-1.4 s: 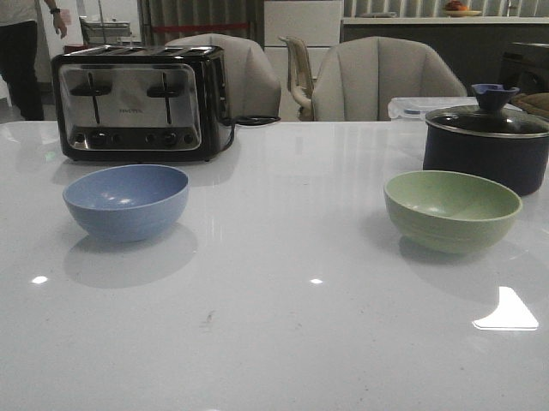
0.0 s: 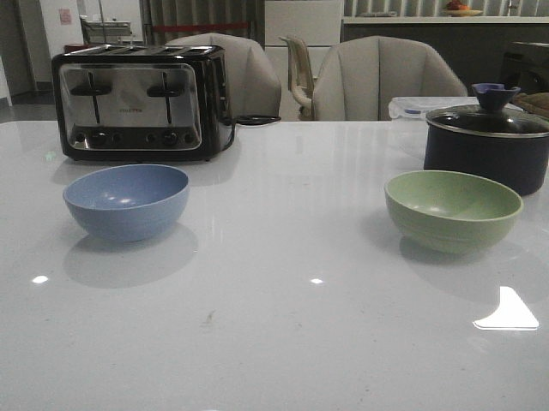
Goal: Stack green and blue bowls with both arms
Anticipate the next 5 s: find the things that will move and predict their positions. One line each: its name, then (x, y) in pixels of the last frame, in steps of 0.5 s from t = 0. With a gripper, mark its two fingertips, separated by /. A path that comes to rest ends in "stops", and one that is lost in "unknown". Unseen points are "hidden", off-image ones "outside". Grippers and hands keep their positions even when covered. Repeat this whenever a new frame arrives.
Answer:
green bowl: (453, 212) (453, 212) (453, 212) (453, 212) (453, 212) (453, 212) (452, 207) (445, 196) (324, 202) (293, 234) (287, 239)
robot's right gripper: outside outside outside outside outside (489, 200)/(541, 199) (488, 212)/(513, 212) (486, 192)/(503, 191) (359, 203)/(375, 203) (323, 234)/(355, 233) (361, 82)/(399, 80)

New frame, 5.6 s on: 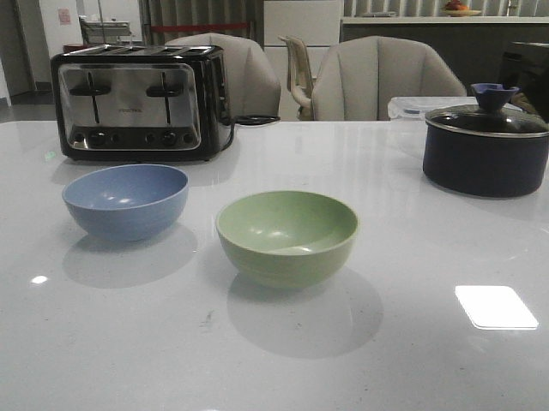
blue bowl: (126, 202) (126, 202) (126, 202) (126, 202) (127, 203) (196, 177) (283, 143) (285, 197) (284, 212) stops
robot's left gripper: outside outside (9, 173)/(63, 175) (65, 207)/(108, 207) (82, 210)/(93, 210) (102, 141)/(112, 141) (229, 132)/(240, 133) (241, 186)/(261, 188) (231, 117)/(268, 118) outside outside
robot's right gripper: (540, 116)/outside outside outside outside outside outside outside outside outside outside outside

